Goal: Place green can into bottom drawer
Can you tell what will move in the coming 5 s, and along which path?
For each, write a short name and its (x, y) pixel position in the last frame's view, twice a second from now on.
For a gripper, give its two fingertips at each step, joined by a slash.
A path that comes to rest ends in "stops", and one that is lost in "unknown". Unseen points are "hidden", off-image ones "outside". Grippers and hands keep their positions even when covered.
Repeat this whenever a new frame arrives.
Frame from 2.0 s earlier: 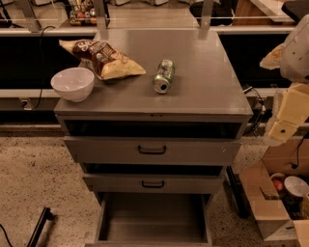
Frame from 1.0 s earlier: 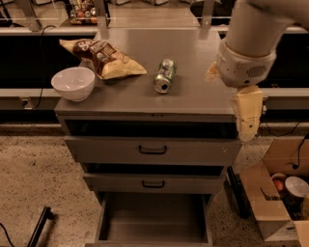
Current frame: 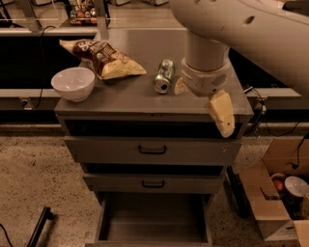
green soda can: (165, 76) (165, 76) (165, 76) (165, 76) (165, 76) (165, 76) (165, 76) (163, 76) (158, 76) (155, 76) (157, 74)
robot gripper: (176, 93)/(226, 137) (169, 81)/(221, 114) (159, 59)/(221, 92) (154, 58)/(216, 86) (152, 55)/(211, 82) (140, 49)/(197, 71) (132, 56)/(188, 68) (136, 68)/(183, 77) (144, 79)/(171, 82) (143, 80)/(166, 83) (145, 77)/(167, 82)

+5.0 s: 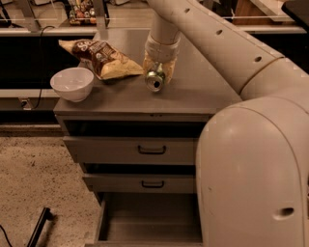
green soda can: (157, 74) (171, 76) (180, 88) (183, 93) (185, 97) (191, 115) (190, 147) (198, 175) (199, 179) (203, 170) (203, 170)
robot gripper: (145, 77)/(167, 82) (157, 77)/(179, 88) (164, 87)/(184, 104) (167, 90)/(188, 108) (170, 91)/(191, 112) (178, 105)/(197, 132) (176, 134)/(195, 167) (186, 159)/(204, 196) (188, 165)/(203, 200) (195, 156)/(200, 188) (196, 157)/(197, 184)

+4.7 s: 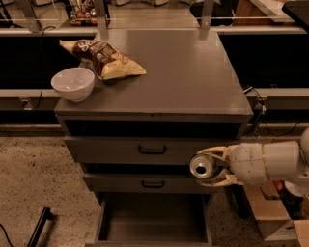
green soda can: (204, 166) (203, 172) (192, 193) (183, 213) (180, 220) (187, 213) (192, 213) (193, 214) (190, 214) (180, 213) (177, 216)
robot gripper: (197, 153)/(199, 183) (196, 160)/(196, 185) (187, 180)/(187, 206) (182, 199)/(180, 225) (179, 206)/(176, 231) (186, 200)/(183, 223) (190, 201)/(187, 221) (190, 203)/(188, 221) (187, 203)/(184, 221) (178, 202)/(175, 220) (175, 206)/(172, 223)

